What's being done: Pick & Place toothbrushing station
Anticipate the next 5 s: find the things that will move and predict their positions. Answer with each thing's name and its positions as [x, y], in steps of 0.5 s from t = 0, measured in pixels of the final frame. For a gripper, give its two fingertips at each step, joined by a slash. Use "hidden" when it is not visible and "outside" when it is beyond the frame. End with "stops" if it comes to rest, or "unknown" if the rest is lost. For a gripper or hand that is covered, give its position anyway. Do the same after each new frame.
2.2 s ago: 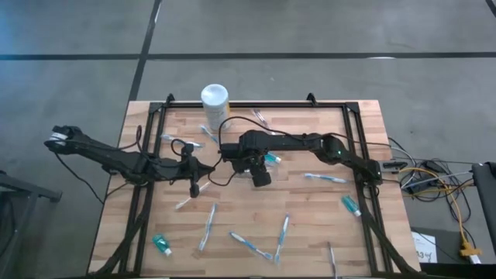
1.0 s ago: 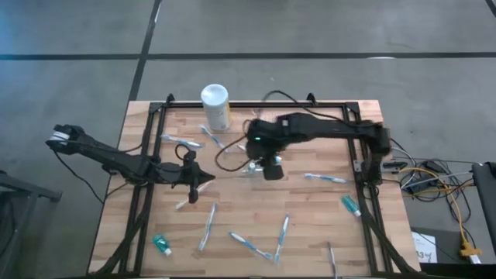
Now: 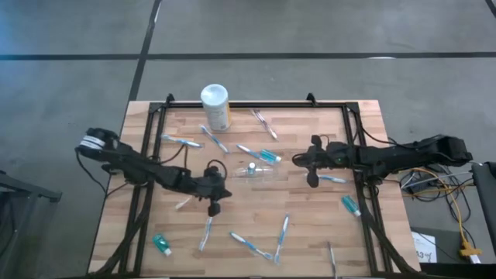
small teal mouthwash bottle: [270, 157] [270, 157] [270, 157] [269, 156] [267, 155] [266, 155] [265, 154] [263, 151] [259, 150] stops
robot's left gripper: [232, 194]/[232, 194] [235, 183]/[235, 183] [236, 181]/[236, 182] [237, 188]/[237, 189] [235, 190]/[235, 191] [235, 190]/[235, 191] [235, 190]/[235, 191] [234, 190]/[234, 191] [231, 192]/[231, 193] [186, 221]/[186, 221] [160, 248]/[160, 252]
robot's right gripper: [292, 161]/[292, 161] [294, 163]/[294, 163] [291, 163]/[293, 159] [281, 159]/[284, 151] [278, 156]/[281, 148] [277, 158]/[280, 150] [275, 158]/[278, 150] [271, 152]/[273, 145] [278, 146]/[281, 138] [287, 158]/[288, 151] [291, 158]/[291, 151]

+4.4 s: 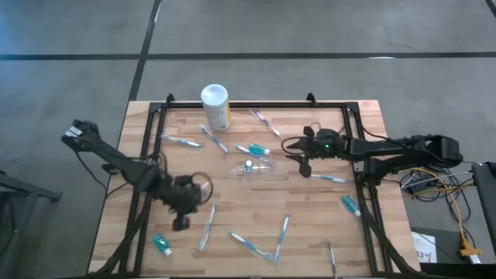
small teal mouthwash bottle: [161, 244] hidden hidden hidden hidden hidden hidden [210, 200] [229, 188] [240, 183] [240, 183]
robot's left gripper: [195, 213]/[195, 213] [163, 247]/[163, 250] [159, 241]/[158, 250] [162, 236]/[158, 250] [167, 237]/[164, 244] [175, 235]/[173, 241] [192, 223]/[192, 225] [208, 199]/[209, 201] [233, 184]/[234, 186] [237, 181]/[237, 183] [237, 180]/[237, 182]
robot's right gripper: [285, 156]/[286, 149] [291, 159]/[292, 152] [290, 157]/[291, 150] [291, 158]/[291, 152] [291, 158]/[291, 152] [291, 158]/[291, 153] [291, 158]/[291, 153] [292, 173]/[290, 165] [281, 181]/[278, 165] [257, 184]/[254, 169] [252, 190]/[247, 175]

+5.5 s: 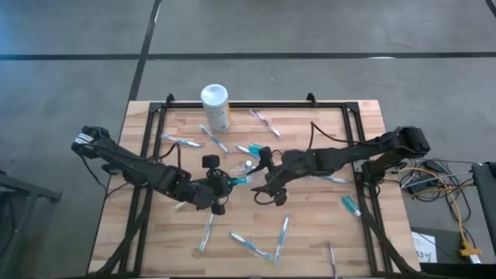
small teal mouthwash bottle: [240, 181] [240, 181] [241, 181] [246, 179] [253, 167] [250, 167] hidden hidden hidden hidden hidden
robot's left gripper: [236, 178]/[237, 181] [236, 178]/[237, 181] [236, 178]/[237, 181] [232, 177]/[233, 185] [225, 187]/[225, 190] stops
robot's right gripper: [251, 190]/[246, 176] [248, 186]/[245, 176] [247, 183]/[246, 178] [255, 183]/[253, 178] [261, 168]/[260, 163] [255, 170]/[254, 165] [253, 172]/[252, 167] [254, 173]/[253, 168] stops

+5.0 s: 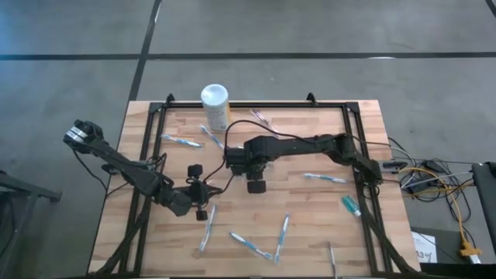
robot's left gripper: [221, 189]/[222, 190] [221, 189]/[222, 189] [221, 189]/[222, 190] [222, 188]/[222, 189] [217, 192]/[217, 193] [214, 175]/[214, 175] [221, 174]/[221, 174] [224, 171]/[224, 171] [225, 173]/[225, 173] [219, 163]/[220, 164] [232, 137]/[232, 137]
robot's right gripper: [251, 176]/[251, 171] [251, 176]/[251, 172] [246, 177]/[246, 170] [249, 174]/[248, 166] [272, 167]/[272, 164] [282, 169]/[282, 168] [280, 168]/[280, 168] [269, 173]/[269, 173] [271, 174]/[271, 174] [278, 171]/[278, 171] [284, 159]/[284, 158]

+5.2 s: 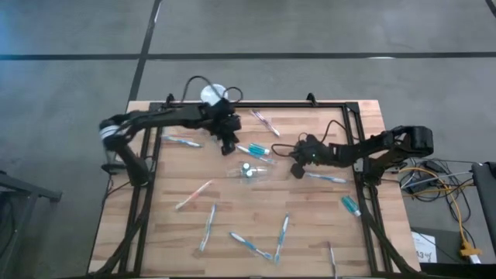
robot's left gripper: [238, 140]/[238, 140] [245, 140]/[245, 140] [245, 144]/[245, 144] [248, 143]/[248, 143] [247, 142]/[247, 142] [249, 145]/[249, 145] [255, 149]/[255, 149] [254, 134]/[254, 134] [244, 129]/[244, 129] [226, 145]/[226, 145] [220, 145]/[220, 145]
robot's right gripper: [288, 155]/[288, 155] [289, 156]/[289, 155] [288, 155]/[288, 155] [288, 155]/[288, 154] [287, 154]/[288, 154] [287, 154]/[287, 154] [287, 154]/[287, 154] [286, 155]/[286, 155] [278, 155]/[279, 150] [273, 156]/[275, 148] [274, 157]/[275, 150]

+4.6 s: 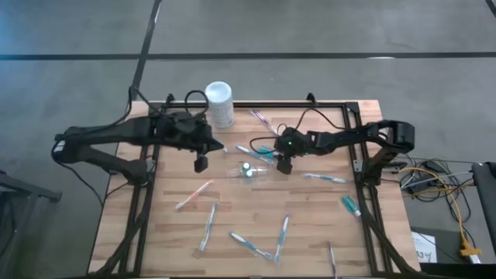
small teal mouthwash bottle: [267, 152] [267, 153] [267, 152] [276, 137] [278, 142] [279, 146] [280, 146] [280, 144] [279, 144] stops
robot's left gripper: [223, 146]/[223, 146] [220, 145]/[220, 145] [221, 146]/[221, 146] [226, 153]/[227, 154] [243, 157]/[245, 167] [247, 156]/[248, 167] [247, 145]/[250, 154] [263, 140]/[266, 149] [270, 137]/[273, 145] [273, 140]/[275, 148] [274, 143]/[275, 146]
robot's right gripper: [273, 157]/[275, 149] [274, 157]/[275, 149] [275, 154]/[276, 151] [281, 142]/[282, 138] [284, 145]/[285, 141] [286, 149]/[287, 145] [287, 150]/[288, 146] [287, 147]/[287, 143] [286, 146]/[287, 143] stops

